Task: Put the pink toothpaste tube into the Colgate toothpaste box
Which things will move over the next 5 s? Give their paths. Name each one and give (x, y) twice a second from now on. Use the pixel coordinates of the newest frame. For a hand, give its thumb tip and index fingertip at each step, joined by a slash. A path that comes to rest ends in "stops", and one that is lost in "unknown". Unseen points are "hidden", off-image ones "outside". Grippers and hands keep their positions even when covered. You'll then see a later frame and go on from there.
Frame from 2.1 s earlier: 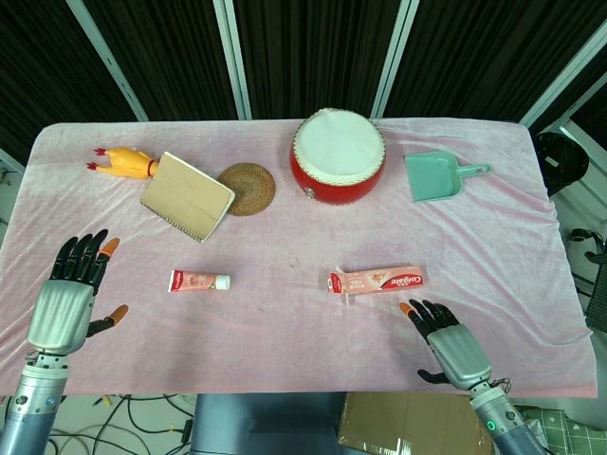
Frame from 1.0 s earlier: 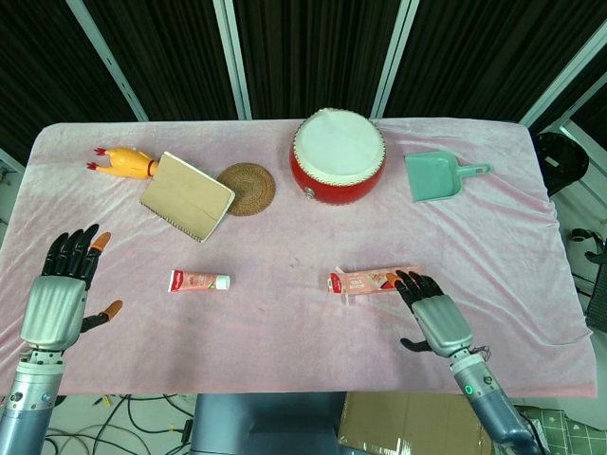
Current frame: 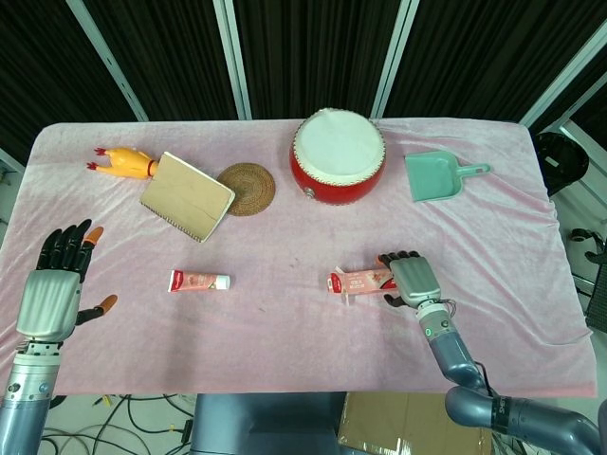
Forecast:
pink toothpaste tube: (199, 282) (199, 282) (199, 282) (199, 282) (199, 282) (200, 281) (206, 276) (232, 256) (263, 242) (285, 241) (300, 246)
pink Colgate toothpaste box: (377, 281) (377, 278) (377, 274) (384, 274) (386, 272) (386, 272) (385, 273) (379, 272) (370, 271) (364, 271) (361, 269)
left robot hand: (116, 296)/(101, 227) (124, 300)/(120, 237) (138, 302)/(145, 250) (176, 295)/(186, 259) (186, 292)/(195, 264) (190, 293)/(200, 268) (197, 286)/(207, 265) (219, 268)/(235, 245) (249, 253)/(270, 232) (270, 252)/(289, 230) (284, 254)/(303, 235)
right robot hand: (385, 296)/(377, 260) (387, 292)/(382, 262) (388, 290)/(385, 261) (396, 289)/(394, 261) (397, 288)/(396, 259) (398, 288)/(396, 259) (397, 289)/(395, 259) (390, 288)/(390, 258) (380, 289)/(382, 258) (372, 289)/(375, 258) (368, 287)/(372, 257)

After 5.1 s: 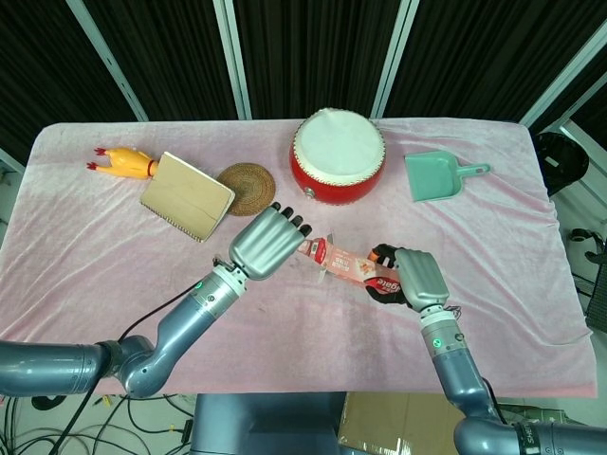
pink toothpaste tube: (303, 246) (312, 246) (314, 246) (324, 246) hidden (378, 226) (387, 220) (429, 202) (465, 188) hidden hidden
pink Colgate toothpaste box: (360, 268) (360, 267) (361, 266) (362, 264) (366, 261) (378, 249) (393, 234) (430, 210) (453, 202) (441, 227) (436, 255)
left robot hand: (287, 254)/(305, 236) (293, 255)/(313, 236) (293, 255)/(313, 236) (303, 255)/(322, 237) (324, 256)/(343, 236) (337, 260)/(382, 231) (299, 262)/(353, 218) (207, 273)/(236, 217) (129, 296)/(130, 232) (107, 314)/(98, 248) (106, 316)/(98, 250)
right robot hand: (367, 287)/(371, 257) (367, 286)/(371, 256) (367, 285)/(371, 255) (363, 282)/(368, 251) (360, 277)/(367, 246) (370, 265)/(380, 238) (387, 252)/(404, 226) (419, 228)/(445, 208) (443, 211)/(476, 196) (440, 223)/(468, 202) (425, 254)/(441, 228)

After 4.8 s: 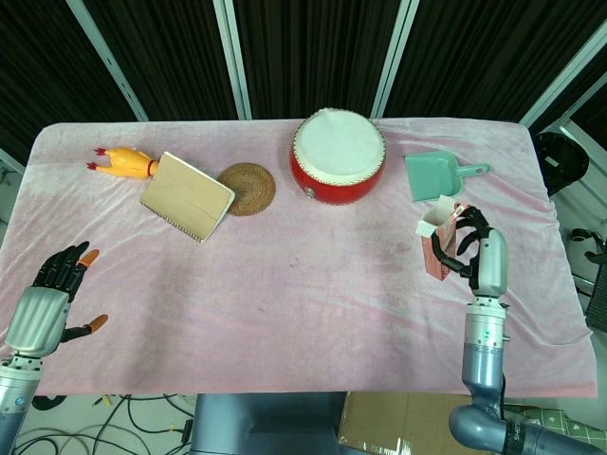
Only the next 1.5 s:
pink Colgate toothpaste box: (440, 241) (428, 271) (412, 280) (411, 280)
right robot hand: (434, 235)/(459, 211) (410, 278)/(418, 243) (395, 298)/(403, 236) (430, 305)/(438, 238)

